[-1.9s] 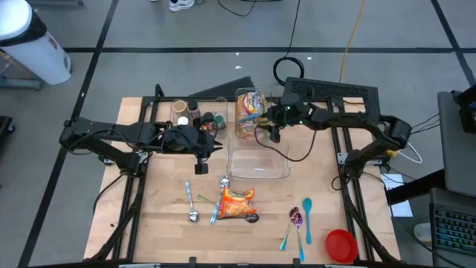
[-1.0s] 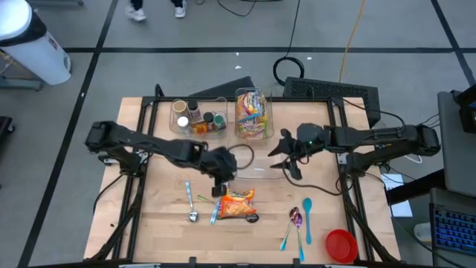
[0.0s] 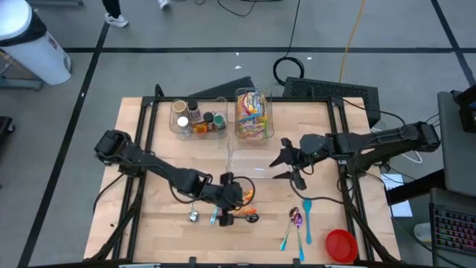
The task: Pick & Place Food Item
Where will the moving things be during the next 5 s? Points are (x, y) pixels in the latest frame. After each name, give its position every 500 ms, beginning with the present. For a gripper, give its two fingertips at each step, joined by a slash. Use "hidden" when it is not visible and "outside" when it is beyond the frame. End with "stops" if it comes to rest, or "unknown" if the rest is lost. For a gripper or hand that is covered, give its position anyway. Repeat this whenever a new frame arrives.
orange snack bag: (237, 203) (237, 203) (236, 204) (236, 205) (237, 204) (237, 204) (242, 199) (242, 163) (242, 140) stops
robot's left gripper: (243, 203)/(243, 205) (240, 197)/(240, 208) (238, 197)/(239, 206) (240, 200)/(240, 201) (239, 197)/(240, 206) (237, 200)/(237, 203) (239, 195)/(239, 195) (239, 156)/(239, 157) (240, 141)/(240, 141) stops
robot's right gripper: (273, 178)/(270, 167) (276, 175)/(274, 164) (276, 175)/(275, 164) (276, 175)/(275, 164) (276, 175)/(275, 164) (276, 175)/(275, 164) (276, 175)/(275, 164) (273, 161)/(275, 151) (262, 146)/(264, 135) (247, 142)/(250, 130) (249, 134)/(249, 134)

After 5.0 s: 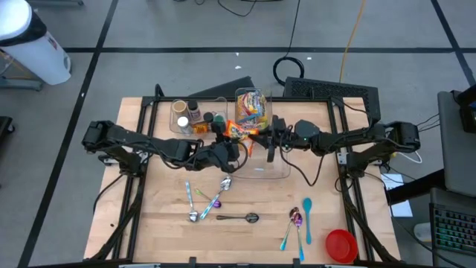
orange snack bag: (242, 136) (244, 138) (260, 116) (271, 97) (270, 96) (266, 100) (262, 106) (261, 109) stops
robot's left gripper: (240, 138)/(240, 139) (240, 137)/(243, 143) (225, 134)/(231, 151) (221, 131)/(228, 146) stops
robot's right gripper: (249, 134)/(249, 134) (249, 134)/(249, 134) (259, 118)/(259, 118) (272, 91)/(272, 91) (272, 86)/(272, 86) (268, 93)/(268, 93) (262, 110)/(262, 110) (262, 115)/(262, 114) (256, 112)/(261, 105) (263, 107)/(264, 106) (265, 103)/(265, 103)

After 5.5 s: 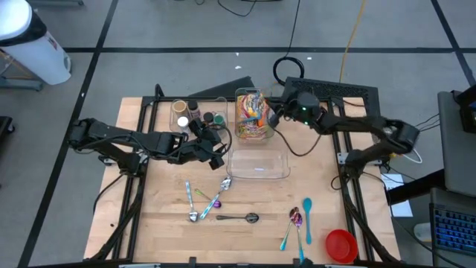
teal plastic spoon: (308, 220) (308, 220) (308, 220) (308, 220) (308, 220) (308, 220) (302, 213) (290, 198) (272, 179) (250, 156) (244, 150)
robot's left gripper: (219, 129)/(227, 143) (220, 132)/(227, 147) (220, 134)/(228, 148) (226, 138)/(234, 152) stops
robot's right gripper: (265, 101)/(266, 100) (282, 153)/(281, 150) (304, 195)/(302, 186) (308, 200)/(308, 194) (309, 205)/(309, 199) (308, 203)/(308, 200) (307, 202)/(307, 202) (301, 191)/(301, 191) (280, 150)/(280, 150) (256, 143)/(256, 143) (257, 146)/(258, 146)

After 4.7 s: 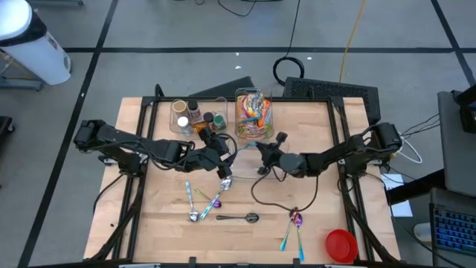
teal plastic spoon: (242, 149) (245, 151) (250, 154) (254, 156) (254, 156) (254, 156) (254, 156) (252, 156) (250, 156) (246, 156) (246, 156)
iridescent spoon with copper bowl: (289, 228) (289, 228) (289, 228) (289, 228) (289, 228) (289, 228) (287, 227) (280, 225) (274, 222) (263, 220) (242, 159)
shallow clear plastic tray: (258, 160) (258, 160) (258, 160) (258, 161) (258, 161) (258, 161) (258, 161) (255, 161) (252, 161) (248, 161) (248, 161)
robot's right gripper: (256, 143)/(256, 143) (259, 148)/(259, 147) (258, 151)/(259, 146) (259, 154)/(262, 145) (291, 197)/(288, 189) (297, 208)/(298, 202) (296, 211)/(296, 206) (294, 209)/(294, 207) (281, 204)/(281, 204) (270, 198)/(270, 198) (260, 152)/(260, 152)

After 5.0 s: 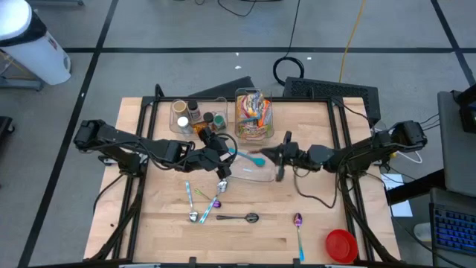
iridescent spoon with copper bowl: (242, 159) (233, 154) (235, 160) (238, 165) (240, 170) (240, 170) (240, 167) stops
robot's left gripper: (229, 138)/(236, 153) (229, 138)/(236, 153) (229, 138)/(236, 153) (229, 138)/(236, 153) (229, 138)/(236, 153) (229, 138)/(236, 153) (229, 139)/(236, 153) (229, 139)/(236, 153) (229, 139)/(237, 153) (232, 142)/(240, 156) (237, 148)/(242, 163)
robot's right gripper: (260, 152)/(260, 152) (246, 148)/(246, 148) (253, 156)/(253, 156) (253, 160)/(254, 157) (255, 173)/(255, 164) (263, 204)/(263, 204) (262, 184)/(262, 184) (266, 185)/(266, 185) (293, 210)/(292, 201) (299, 220)/(298, 212) (296, 217)/(296, 217)

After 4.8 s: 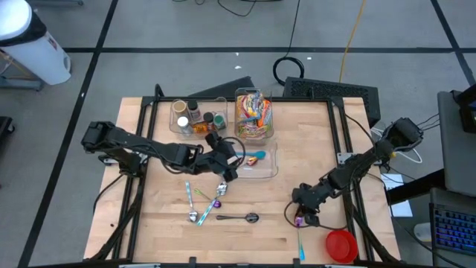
iridescent spoon with purple bowl: (300, 236) (285, 230) (264, 197) (240, 158) (238, 150) (240, 157) (242, 162) stops
robot's left gripper: (234, 143)/(242, 157) (221, 143)/(228, 158) (193, 135)/(199, 149) (187, 133)/(193, 147) (187, 133)/(193, 146) (187, 133)/(193, 146) (187, 133)/(193, 146) (197, 149)/(199, 162) (201, 194)/(199, 209) (195, 212)/(193, 226) (197, 207)/(196, 221)
robot's right gripper: (298, 217)/(297, 214) (290, 212)/(290, 212) (270, 178)/(270, 178) (247, 145)/(247, 145) (247, 145)/(247, 145) (248, 154)/(248, 150) (251, 162)/(252, 151) (269, 169)/(268, 159) stops

